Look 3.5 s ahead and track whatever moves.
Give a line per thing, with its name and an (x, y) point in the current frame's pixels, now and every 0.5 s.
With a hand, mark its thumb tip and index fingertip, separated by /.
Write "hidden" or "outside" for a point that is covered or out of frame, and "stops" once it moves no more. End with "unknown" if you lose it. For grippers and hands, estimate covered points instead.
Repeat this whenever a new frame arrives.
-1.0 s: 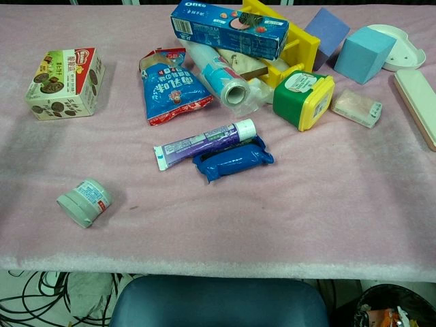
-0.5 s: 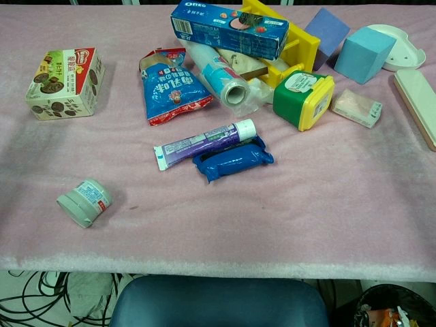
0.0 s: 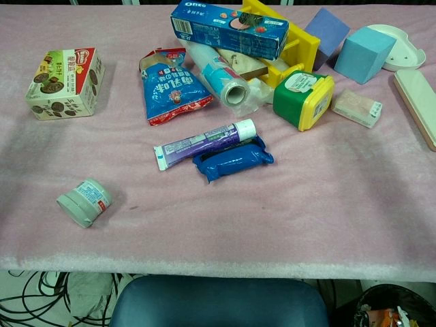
blue snack packet: (233, 159) (233, 159) (233, 159) (233, 159) (234, 159) (250, 169) (289, 104) (352, 59)
five-fingered robot hand: outside (311, 157)/(267, 58) (242, 195)/(208, 134) (226, 193)/(198, 142) (221, 182)/(211, 156) (228, 181)/(224, 163) (264, 107)/(291, 91) (324, 57)/(365, 39)

